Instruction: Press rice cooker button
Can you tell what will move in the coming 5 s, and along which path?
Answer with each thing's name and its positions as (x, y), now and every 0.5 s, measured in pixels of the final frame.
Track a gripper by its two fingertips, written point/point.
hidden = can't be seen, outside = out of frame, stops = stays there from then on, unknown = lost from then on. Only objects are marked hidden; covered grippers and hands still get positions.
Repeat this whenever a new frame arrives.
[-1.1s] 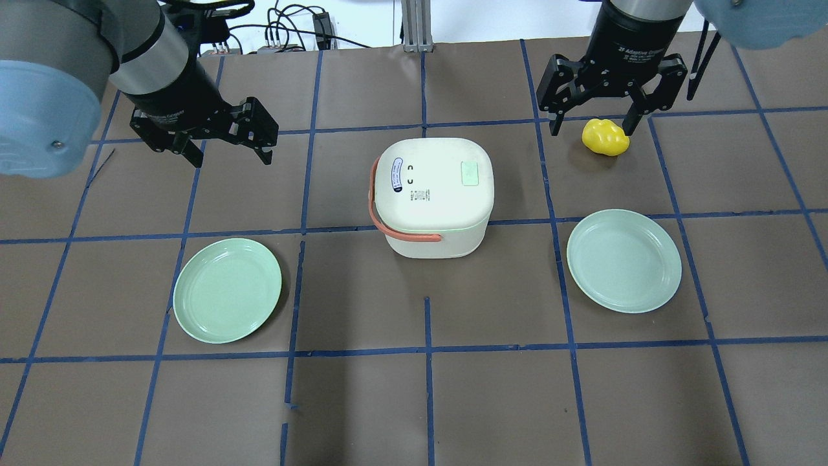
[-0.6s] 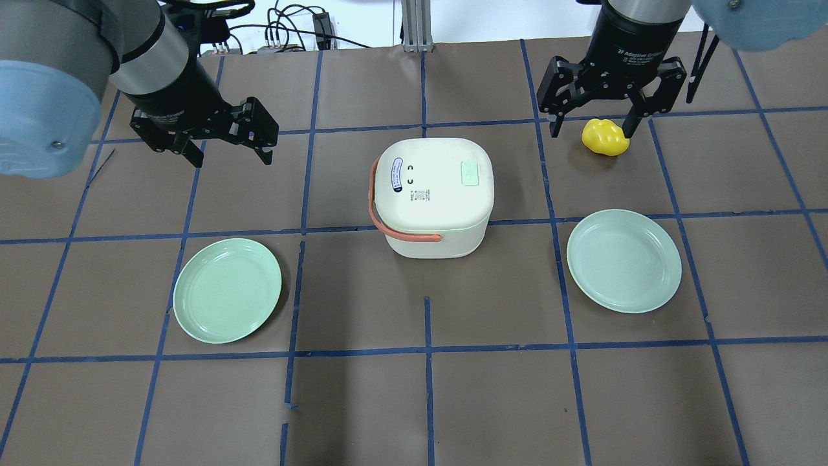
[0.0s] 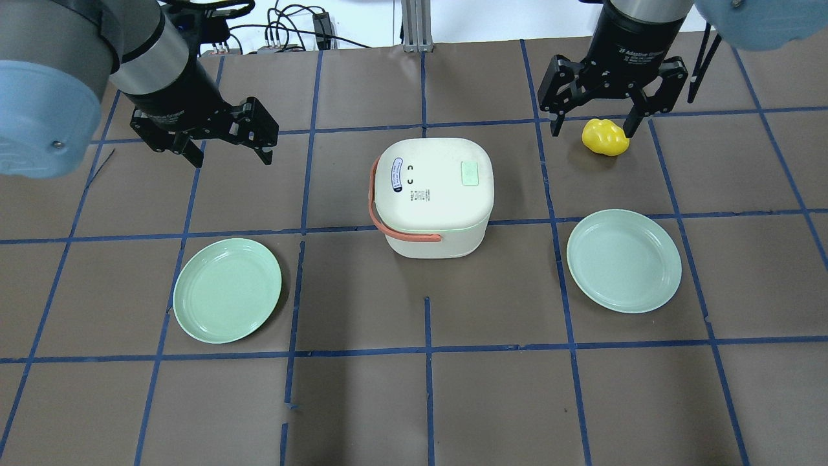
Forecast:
white rice cooker lid: (435, 184) (435, 184) (435, 184) (435, 184) (435, 184) (435, 184) (435, 184) (435, 184) (435, 183) (427, 170) (395, 154)
robot's right gripper: (556, 131)/(624, 132) (527, 107)/(590, 111) (466, 119)/(497, 123) (463, 131)/(467, 132) (462, 141)/(465, 141) (468, 155)/(470, 155) (470, 166)/(471, 166) (470, 173)/(472, 173) (469, 171)/(471, 171) (475, 148)/(479, 148) (505, 73)/(539, 74)

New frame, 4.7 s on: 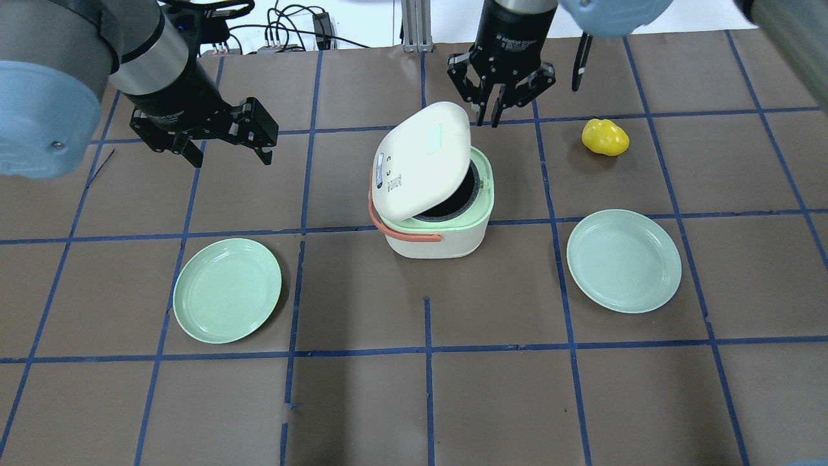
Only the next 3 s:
white rice cooker lid: (420, 160) (379, 150) stops
robot's right gripper: (484, 121)/(492, 122) (527, 59)/(578, 59) (559, 104)/(626, 101) (577, 107)/(644, 105) (582, 104)/(648, 100) (578, 107)/(643, 102) (576, 108)/(642, 103)

